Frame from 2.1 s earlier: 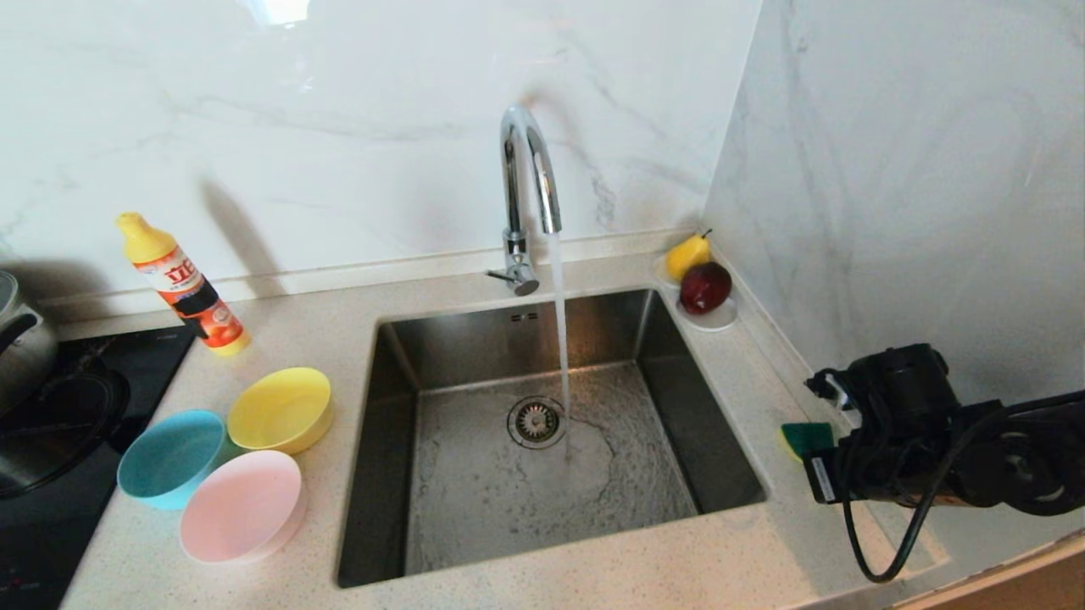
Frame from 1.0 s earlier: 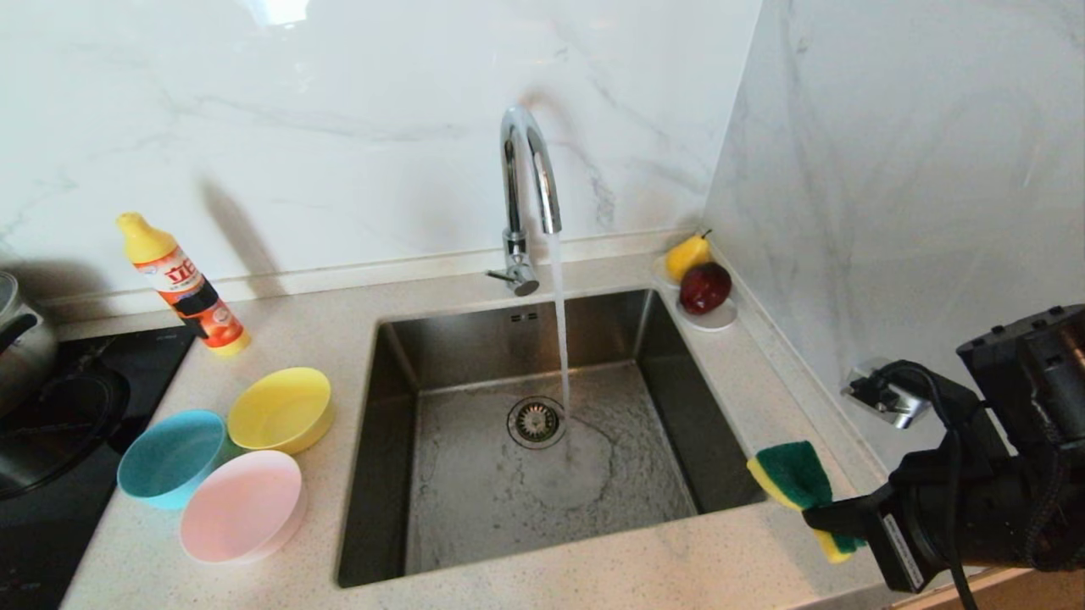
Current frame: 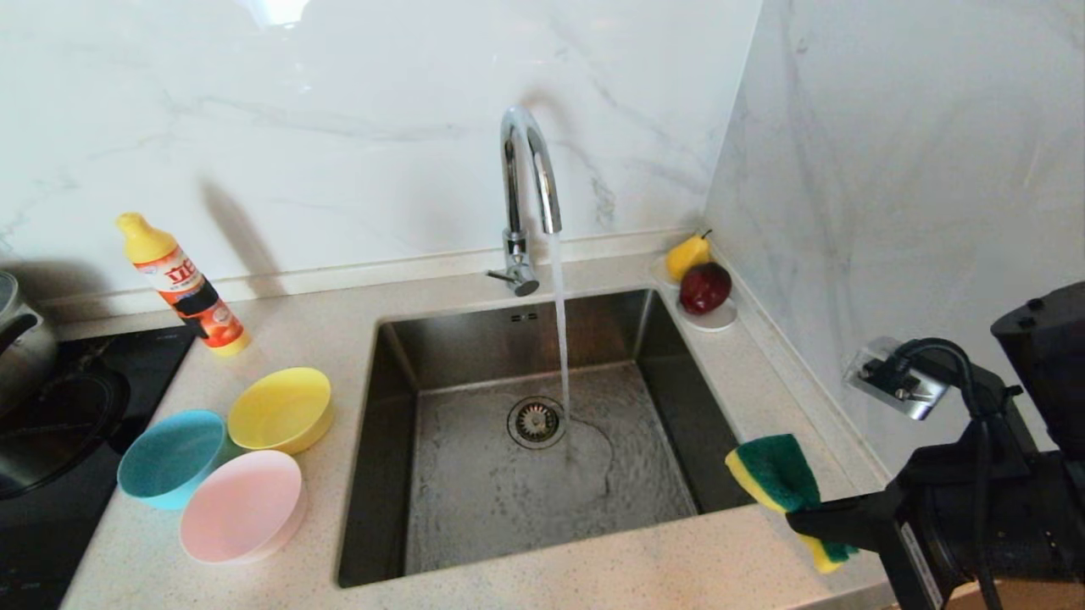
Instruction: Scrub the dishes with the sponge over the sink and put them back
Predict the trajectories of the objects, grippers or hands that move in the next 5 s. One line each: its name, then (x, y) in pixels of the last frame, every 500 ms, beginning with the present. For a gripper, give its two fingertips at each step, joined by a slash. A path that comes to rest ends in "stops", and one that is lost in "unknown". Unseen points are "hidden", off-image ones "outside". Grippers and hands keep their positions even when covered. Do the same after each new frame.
yellow and green sponge: (790, 502) (767, 493) (745, 482) (727, 475) (714, 468) (714, 465) stops
robot's left gripper: outside outside outside outside (79, 337)/(81, 337) (76, 386)/(78, 386) (85, 450)/(86, 449) (81, 479)/(101, 466) (62, 512)/(127, 465) (65, 538)/(145, 476) (77, 562)/(161, 492)
robot's right gripper: (789, 529)/(790, 528) (763, 525)/(765, 523) (744, 507)/(746, 505) (724, 499)/(726, 498) (714, 494)/(716, 493) (715, 491)/(717, 490) (715, 488)/(717, 487) stops

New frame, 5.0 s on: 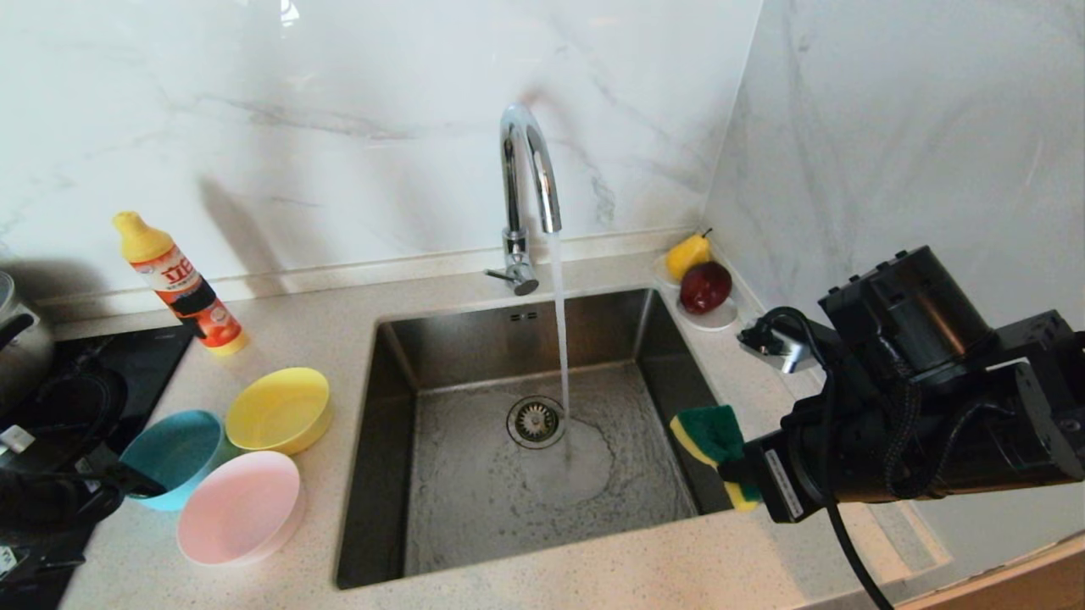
yellow and green sponge: (717, 457) (715, 459) (714, 461) (715, 460) (716, 460) (718, 459) (721, 457) (726, 451) (731, 441) (736, 435) (742, 429)
blue bowl: (176, 459) (176, 459) (173, 460) (148, 467) (123, 475) (96, 460) (88, 376) (150, 305) (310, 339) (413, 367) (494, 389)
robot's left gripper: (77, 562)/(161, 492) (81, 561)/(165, 491) (84, 564)/(168, 494) (99, 551)/(154, 506) (102, 529)/(104, 527) (61, 505)/(64, 503) (25, 414)/(27, 412) (124, 334)/(126, 332) (280, 359)/(283, 358) (395, 392)/(398, 392) (460, 406)/(462, 405)
robot's right gripper: (719, 481)/(721, 480) (718, 482)/(720, 481) (716, 484)/(718, 483) (713, 486)/(715, 486) (716, 483)/(718, 482) (719, 482)/(721, 481) (721, 480)/(723, 479) (726, 472)/(728, 472) (729, 463)/(731, 462) (735, 458)/(737, 457) (740, 452)/(742, 451)

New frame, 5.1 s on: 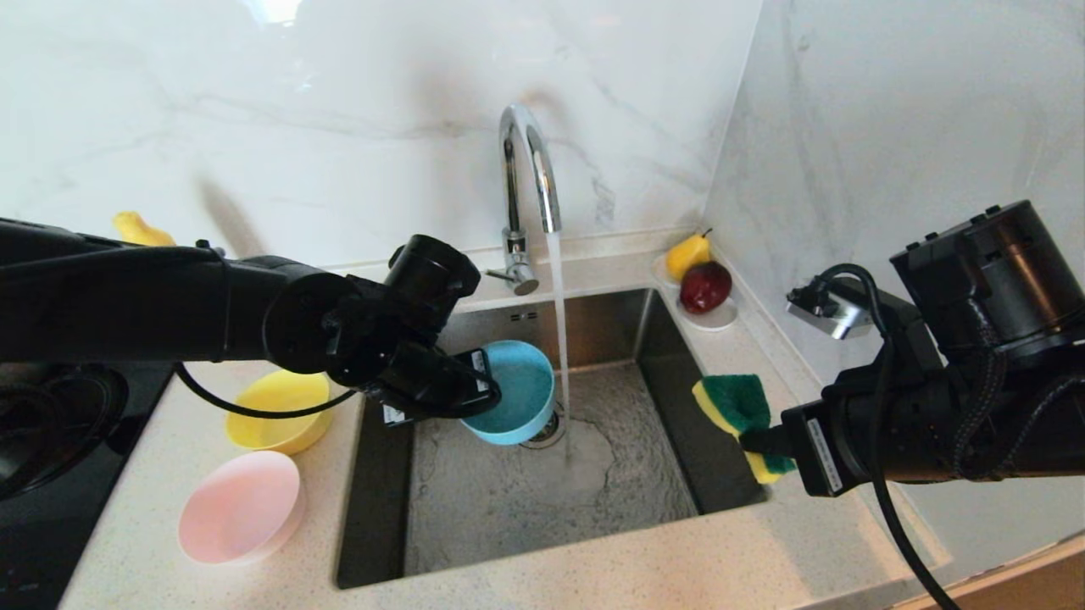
blue bowl: (505, 391) (521, 386) (537, 381) (544, 376) (547, 374) (542, 374) (515, 367) (450, 310) (396, 241) (366, 191) (335, 140)
robot's left gripper: (465, 405)/(467, 404) (486, 407)/(488, 406) (498, 393)/(500, 392) (506, 380)/(508, 379) (509, 385)/(511, 384) (507, 386)/(509, 386) (493, 387)/(495, 386) (411, 322)/(413, 321) (342, 252)/(345, 252) (322, 196)/(325, 195) (298, 141)/(301, 140)

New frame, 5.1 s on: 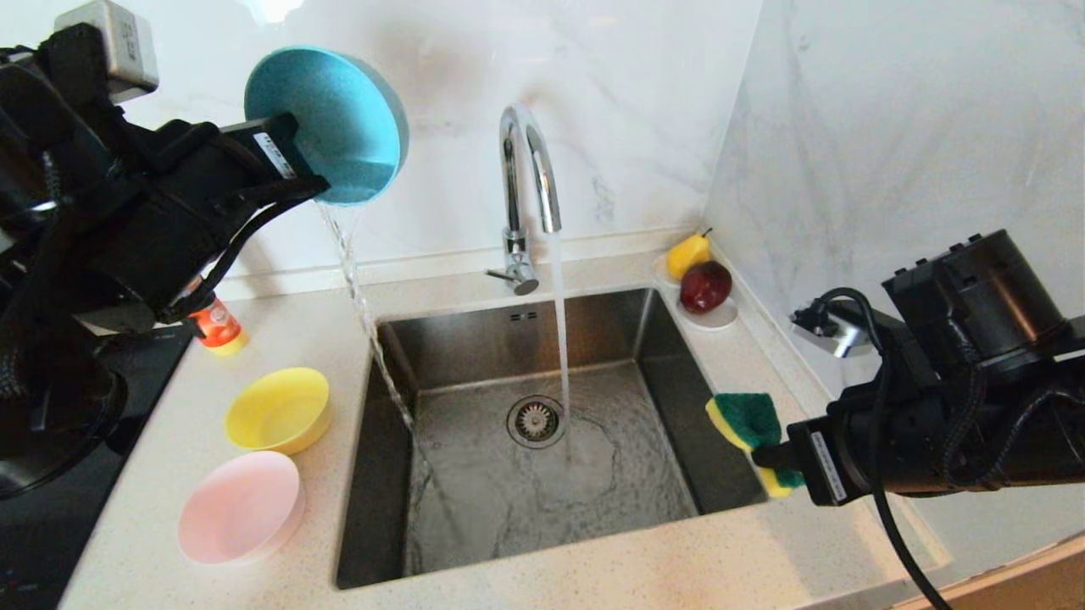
yellow and green sponge: (754, 446) (755, 455) (752, 466) (735, 495) (705, 517) (642, 516) (545, 513) (509, 500) (501, 495) (494, 496) (494, 471)
blue bowl: (327, 127) (311, 124) (339, 247) (348, 399) (389, 436) (449, 414) (462, 440) (463, 476) (467, 479) (474, 460) (468, 462)
robot's left gripper: (287, 127)/(290, 127) (265, 110)/(268, 109) (315, 243)/(317, 242) (319, 386)/(322, 386) (359, 411)/(361, 411) (415, 396)/(418, 397) (422, 404)/(424, 404) (430, 433)/(433, 434) (430, 439)/(433, 440) (437, 417)/(440, 418) (425, 419)/(427, 420)
robot's right gripper: (753, 466)/(755, 466) (754, 478)/(755, 478) (750, 494)/(752, 493) (733, 536)/(735, 534) (700, 551)/(702, 549) (643, 559)/(645, 556) (533, 555)/(535, 553) (487, 537)/(490, 536) (475, 535)/(478, 534) (479, 540)/(483, 539) (486, 491)/(489, 491)

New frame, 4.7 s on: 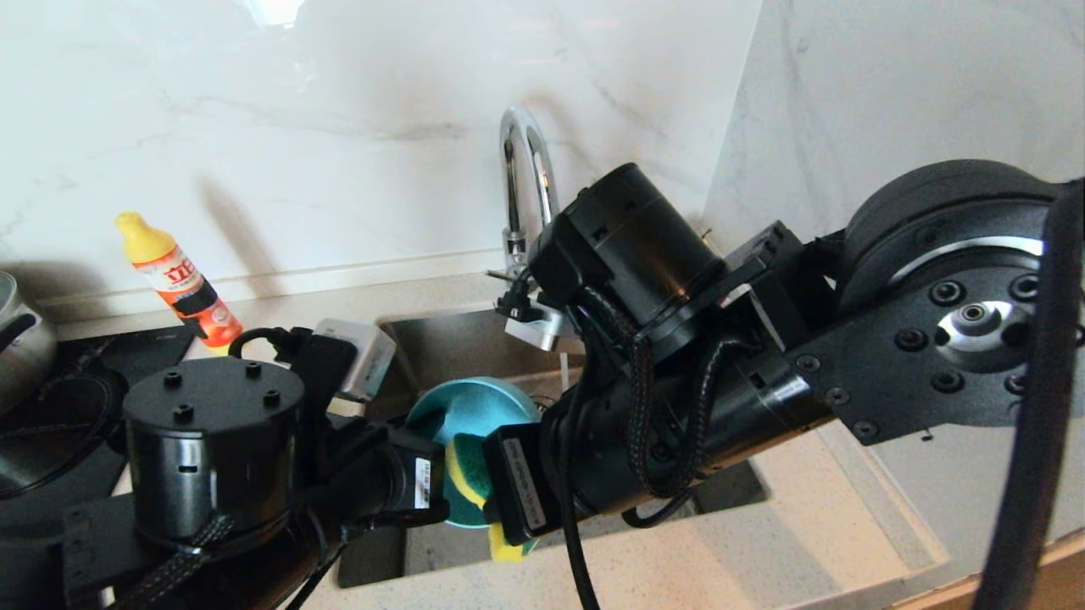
yellow and green sponge: (492, 495) (496, 450) (486, 470) (474, 493) (470, 489) (488, 462) (504, 463) (485, 489) stops
blue bowl: (475, 452) (462, 470) (463, 467) (464, 462) (463, 464) (464, 465) (462, 455) (460, 441) stops
robot's left gripper: (432, 414)/(435, 415) (422, 431)/(425, 432) (429, 425)/(432, 426) (427, 422)/(430, 423) (426, 423)/(428, 424) (426, 423)/(428, 424) (425, 417)/(428, 418) (420, 400)/(423, 401) (414, 411)/(417, 412) stops
robot's right gripper: (478, 533)/(481, 532) (483, 463)/(486, 463) (465, 500)/(468, 499) (455, 531)/(458, 531) (446, 528)/(449, 528) (493, 460)/(496, 460) (500, 485)/(502, 485) (487, 528)/(490, 527) (451, 518)/(454, 517) (508, 449)/(510, 449) (473, 522)/(476, 522)

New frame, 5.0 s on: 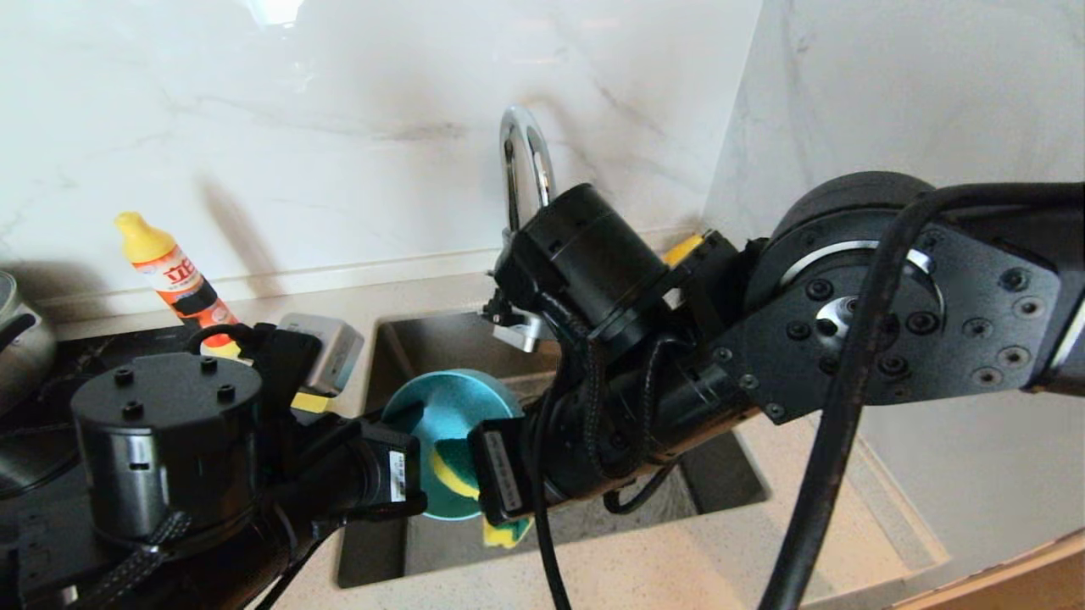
yellow and green sponge: (480, 490) (459, 513) (463, 487) (479, 444) (488, 464) (463, 488) (478, 439) (505, 421) (575, 372) (656, 314) (685, 305)
blue bowl: (453, 444) (451, 438) (449, 441) (446, 444) (448, 425) (448, 431) (445, 432) (446, 427) (445, 447) (444, 474) (481, 451)
robot's left gripper: (411, 408)/(414, 409) (413, 399)/(416, 399) (411, 399)/(414, 400) (407, 408)/(410, 409) (408, 391)/(411, 392) (408, 392)/(411, 393) (405, 398)/(408, 399) (406, 392)/(409, 392) (384, 407)/(387, 407) (402, 461)/(404, 461) (469, 443)/(471, 443)
robot's right gripper: (473, 522)/(476, 522) (442, 551)/(445, 550) (432, 544)/(435, 543) (472, 470)/(474, 470) (480, 495)/(482, 494) (448, 531)/(451, 530) (467, 468)/(470, 468) (499, 444)/(502, 443) (535, 418)/(538, 417) (643, 339)/(645, 339) (678, 331)/(680, 331)

